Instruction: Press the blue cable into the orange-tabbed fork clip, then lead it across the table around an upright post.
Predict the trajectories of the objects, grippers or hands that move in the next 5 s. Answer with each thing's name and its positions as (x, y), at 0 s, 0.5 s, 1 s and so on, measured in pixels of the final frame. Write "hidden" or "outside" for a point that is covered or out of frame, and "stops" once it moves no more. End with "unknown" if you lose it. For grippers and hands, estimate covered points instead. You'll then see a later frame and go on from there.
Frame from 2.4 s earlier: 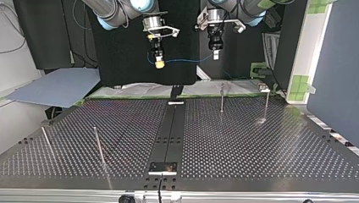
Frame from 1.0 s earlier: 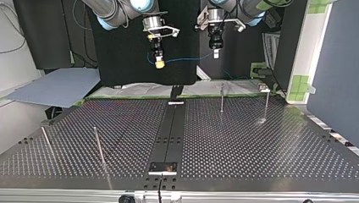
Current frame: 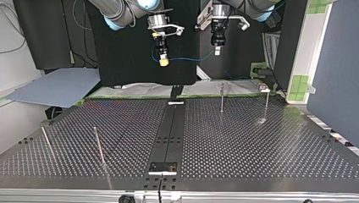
blue cable: (206, 57) (206, 60) (206, 63) (208, 65) (210, 68) (211, 72) (212, 77) (212, 81) stops
robot's left gripper: (217, 54) (214, 61) (217, 62) (222, 60) (223, 67) (226, 75) (233, 83) (234, 86) (235, 88) stops
robot's right gripper: (165, 62) (161, 67) (163, 68) (168, 72) (171, 76) (173, 82) (178, 82) (176, 82) stops

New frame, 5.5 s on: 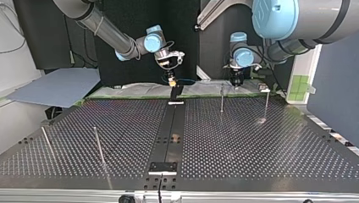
blue cable: (211, 84) (211, 84) (211, 84) (211, 83) (211, 84) (211, 85) (211, 87) (210, 90) stops
robot's left gripper: (237, 90) (237, 91) (238, 89) (236, 88) (238, 95) (240, 101) (242, 102) (239, 101) (240, 95) (235, 92) (236, 91)
robot's right gripper: (173, 83) (173, 83) (174, 83) (172, 83) (171, 85) (170, 92) (163, 96) stops

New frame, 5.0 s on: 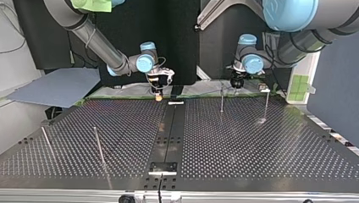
robot's left gripper: (236, 91) (234, 79) (226, 78) (224, 79) (223, 80) (222, 80) (225, 80) (226, 79) (220, 79) (216, 83) (204, 85)

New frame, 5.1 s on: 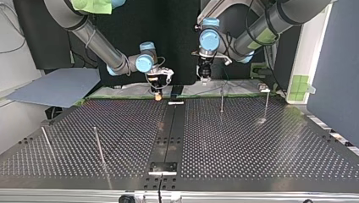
blue cable: (212, 89) (211, 90) (209, 91) (207, 92) (207, 92) (206, 92) (206, 92) (206, 92) (206, 92) (205, 93) (201, 94)
robot's left gripper: (204, 83) (203, 87) (202, 92) (204, 94) (205, 94) (205, 93) (204, 96) (206, 95) (206, 95) (204, 94) (199, 98)
robot's right gripper: (159, 96) (159, 96) (159, 96) (159, 96) (160, 96) (160, 95) (160, 95) (160, 95) (160, 95) (157, 96) (156, 103)

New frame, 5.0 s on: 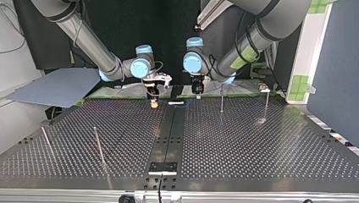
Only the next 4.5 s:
blue cable: (201, 94) (198, 98) (195, 101) (192, 104) (191, 107) (188, 112) (185, 118) (181, 123) (177, 130) (172, 134)
robot's left gripper: (199, 98) (195, 103) (190, 106) (187, 111) (186, 114) (185, 121) (184, 125) (180, 131) (177, 137) (173, 143)
robot's right gripper: (156, 103) (154, 108) (151, 114) (148, 118) (145, 123) (142, 127) (131, 134) (124, 137) (113, 142) (103, 145)

